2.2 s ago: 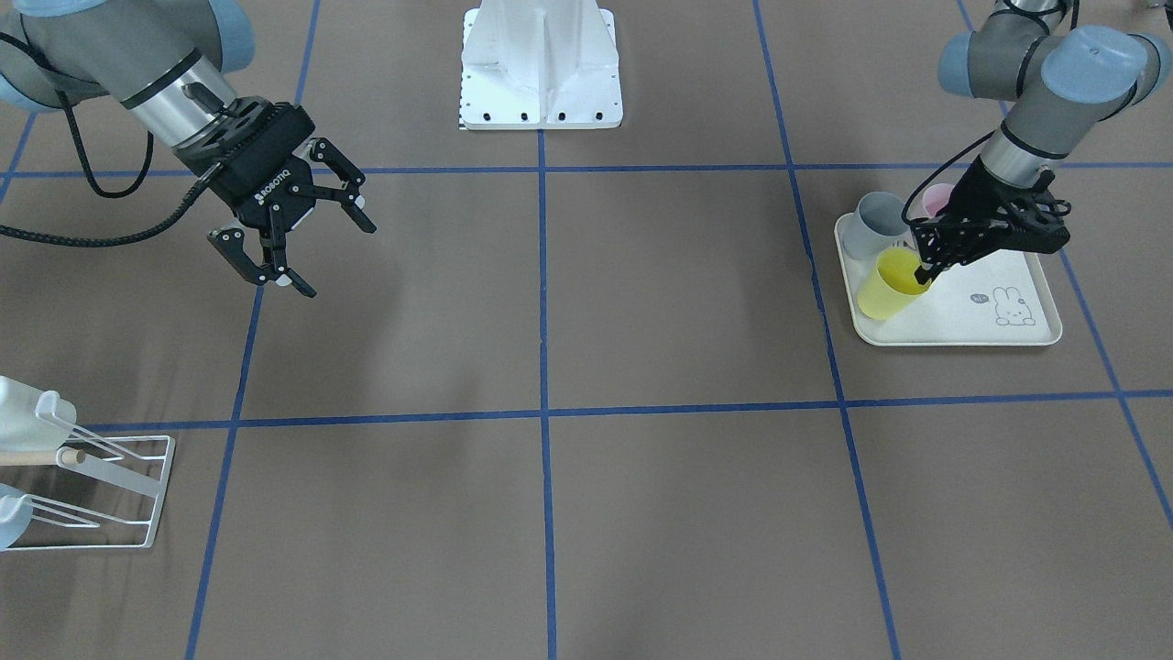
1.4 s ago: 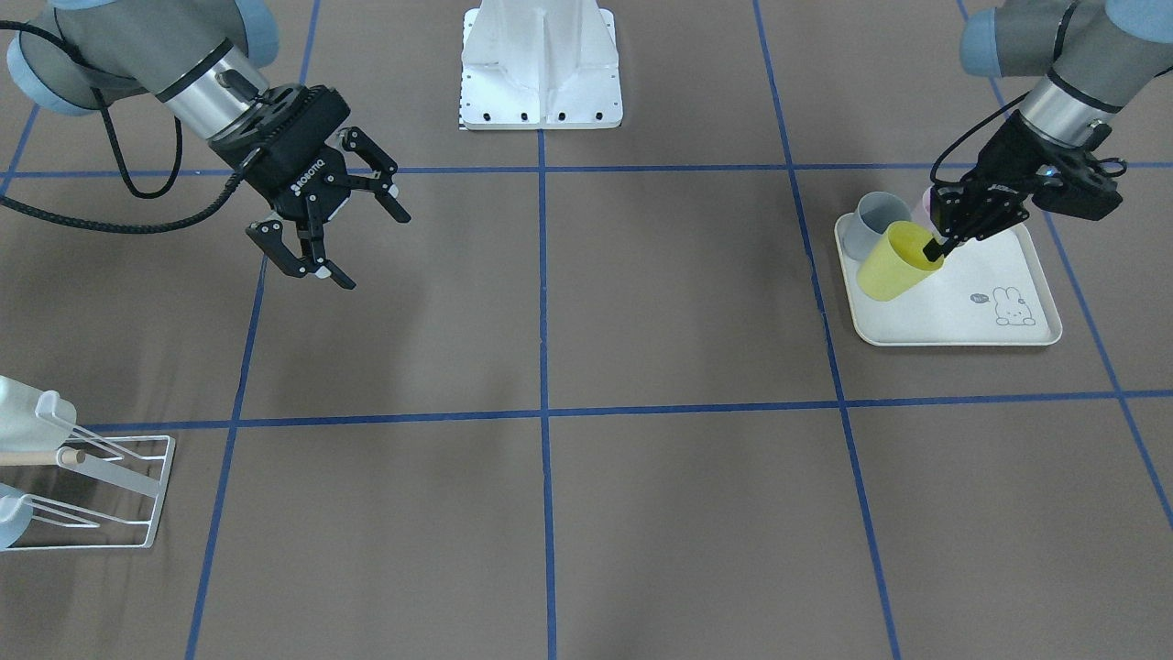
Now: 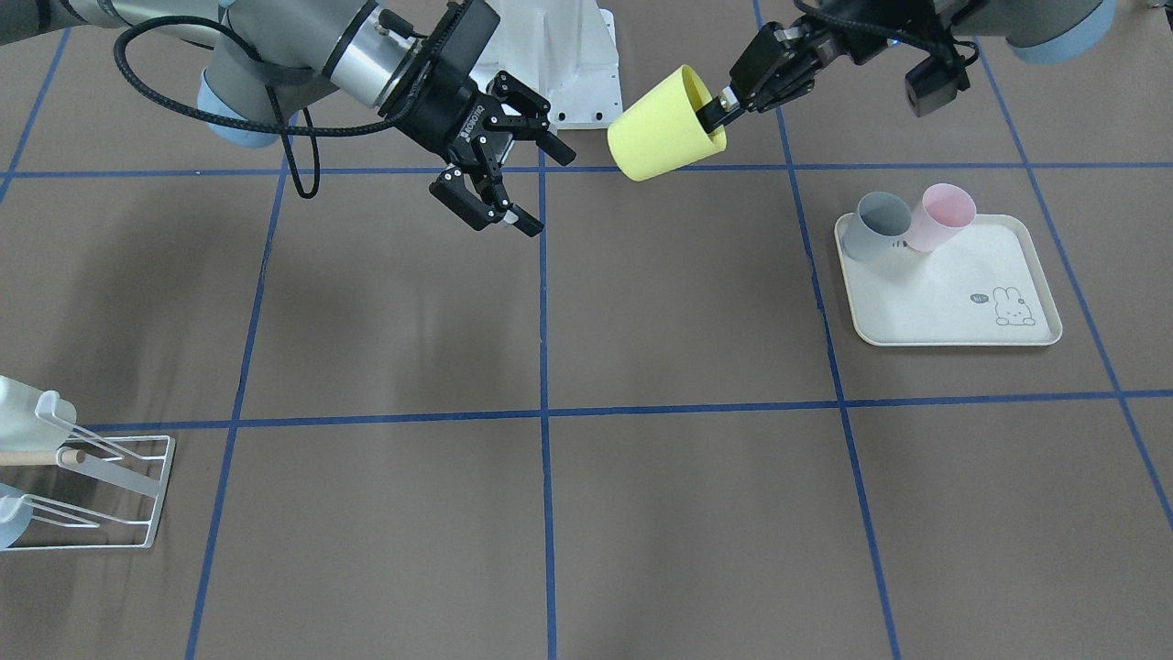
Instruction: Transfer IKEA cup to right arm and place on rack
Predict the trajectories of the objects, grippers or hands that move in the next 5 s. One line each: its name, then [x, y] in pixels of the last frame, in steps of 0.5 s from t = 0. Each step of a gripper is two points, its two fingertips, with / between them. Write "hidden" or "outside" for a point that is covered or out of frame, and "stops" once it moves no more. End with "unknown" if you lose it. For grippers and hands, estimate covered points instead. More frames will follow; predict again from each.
yellow cup: [663, 125] [652, 123] [641, 121] [629, 119] [627, 119] [625, 122] [622, 125] [592, 162] [542, 223] [451, 263] [320, 279]
robot's left gripper: [706, 124]/[705, 124] [677, 123]/[676, 122] [669, 119]/[669, 119] [668, 121]/[667, 120] [666, 121]/[665, 120] [666, 121]/[665, 120] [675, 124]/[661, 115] [734, 144]/[704, 123] [879, 207]/[845, 191] [1014, 232]/[965, 220] [1068, 237]/[1006, 224]
robot's right gripper: [569, 163]/[539, 228] [597, 147]/[570, 209] [611, 136]/[588, 193] [618, 127]/[599, 179] [620, 126]/[604, 173] [620, 135]/[608, 172] [619, 138]/[605, 175] [600, 172]/[581, 210] [538, 232]/[508, 271] [442, 261]/[407, 297] [310, 287]/[274, 322]

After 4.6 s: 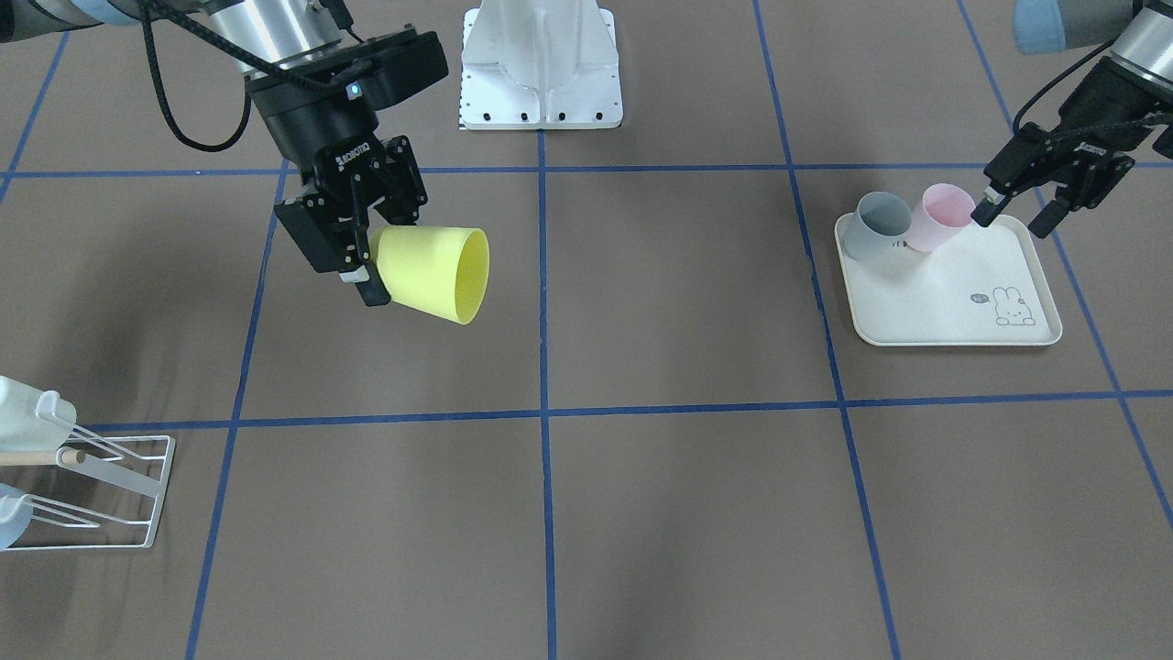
yellow cup: [431, 271] [290, 281] [179, 293] [132, 310] [85, 327] [49, 342] [46, 353] [43, 363] [43, 375] [56, 388] [69, 402]
robot's left gripper: [1034, 234]/[980, 222] [1071, 238]/[1008, 224] stops
robot's right gripper: [418, 267]/[382, 302] [272, 286]/[237, 319] [114, 263]/[88, 299] [21, 264]/[6, 306] [7, 296]/[2, 341] outside outside outside outside outside outside/[5, 427]

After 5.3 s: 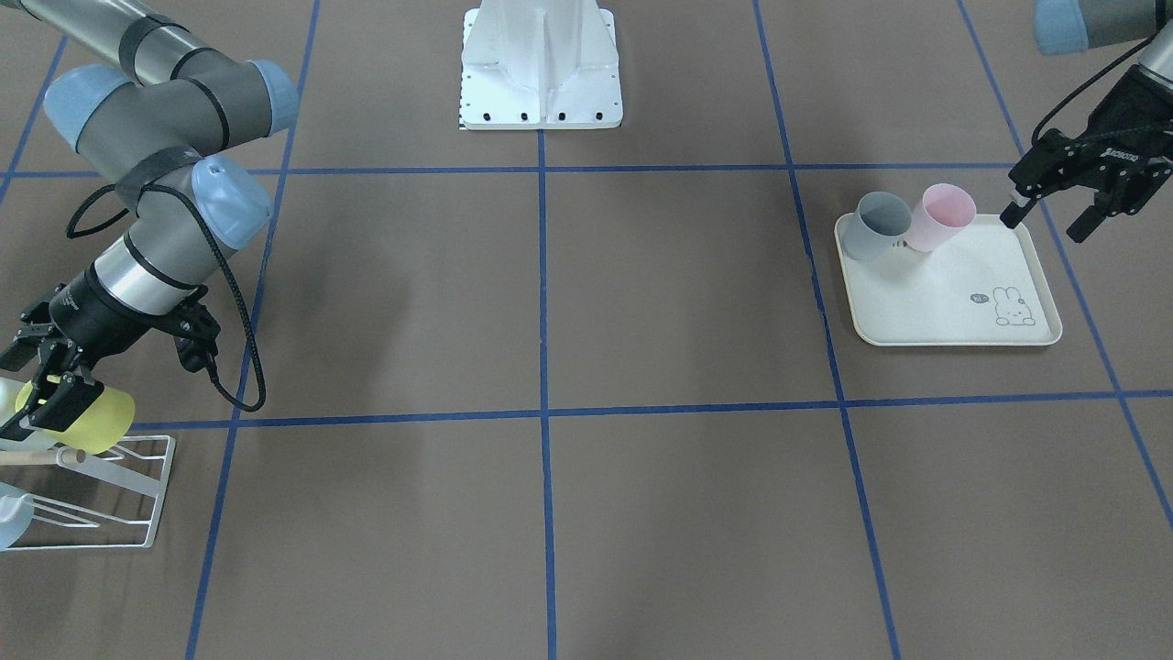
robot's left gripper: [1072, 238]/[1009, 224] [1071, 238]/[1008, 223] [1068, 237]/[1005, 221] [1058, 237]/[994, 222] [1059, 232]/[996, 219] [1055, 227]/[993, 216] [1022, 219]/[960, 213] [1013, 208]/[954, 203] [993, 208]/[946, 203] [977, 210]/[951, 207] [965, 210]/[964, 210]
robot's right gripper: [4, 370]/[9, 434] [30, 363]/[32, 424] [138, 334]/[105, 383] [302, 324]/[234, 356] [387, 305]/[315, 332] [430, 272]/[362, 307] [440, 244]/[375, 288] [451, 232]/[384, 280] stops

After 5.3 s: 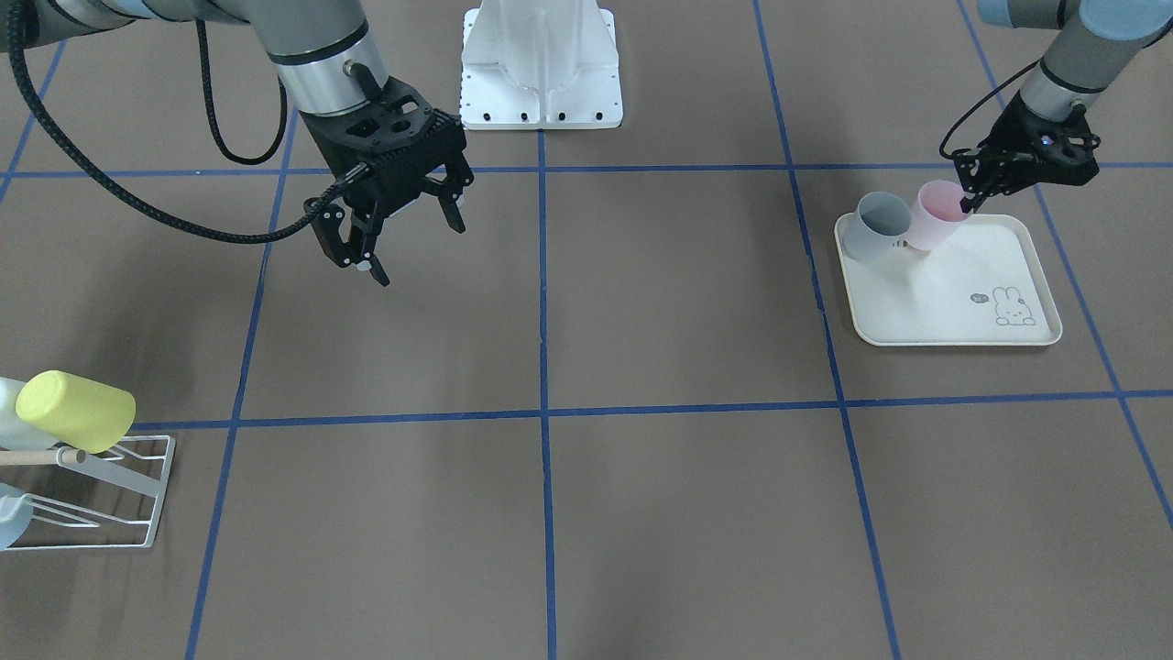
pink cup: [937, 214] [935, 214] [933, 214] [892, 190] [824, 160] [734, 134] [643, 107] [624, 107] [616, 111] [608, 116] [606, 120]
robot's left gripper: [968, 209]/[967, 209] [1017, 208]/[1016, 208] [990, 209]/[989, 209] [931, 195]/[930, 195] [876, 147]/[876, 146] [785, 123]/[784, 122] [683, 105]/[682, 105] [660, 108]/[659, 107] [658, 114]/[657, 113] [653, 117]/[651, 116] [650, 121]/[649, 120]
robot's right gripper: [454, 231]/[386, 279] [461, 230]/[394, 280] [491, 231]/[432, 288] [505, 216]/[458, 280] [516, 188]/[480, 254] [539, 163]/[513, 226] [577, 140]/[552, 196] [586, 131]/[563, 185] [589, 128]/[567, 178] [590, 126]/[567, 175] [595, 122]/[573, 170]

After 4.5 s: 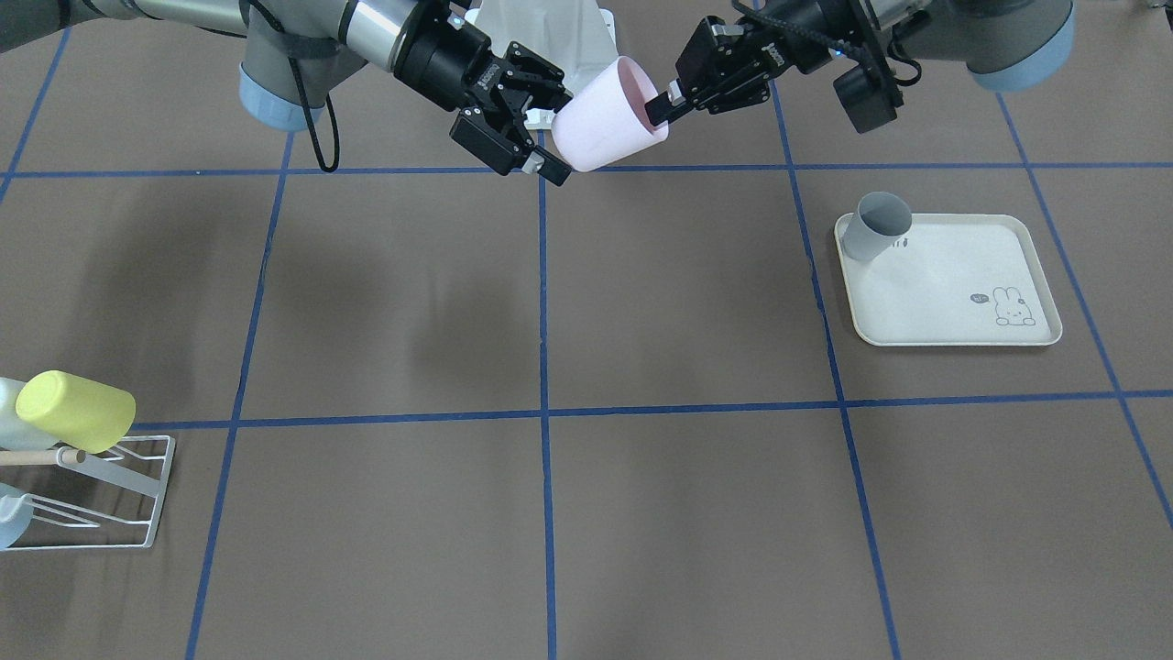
pink cup: [609, 115] [606, 119] [604, 121] [604, 122] [601, 125] [577, 147] [531, 177] [344, 251] [157, 325] hidden hidden
robot's left gripper: [653, 117]/[652, 116] [650, 121]/[649, 120] [649, 124]/[648, 123] [649, 123]/[648, 122] [659, 125]/[637, 107] [723, 155]/[684, 123] [847, 221]/[804, 200] [993, 243]/[942, 228] [1050, 237]/[994, 220] [1081, 242]/[1023, 222] [1083, 241]/[1025, 221]
robot's right gripper: [590, 127]/[567, 175] [594, 122]/[572, 170] [597, 122]/[577, 168] [599, 134]/[582, 168] [597, 138]/[580, 172] [590, 150]/[569, 185] [541, 181]/[508, 216] [412, 242]/[368, 275] [170, 316]/[117, 348] outside outside

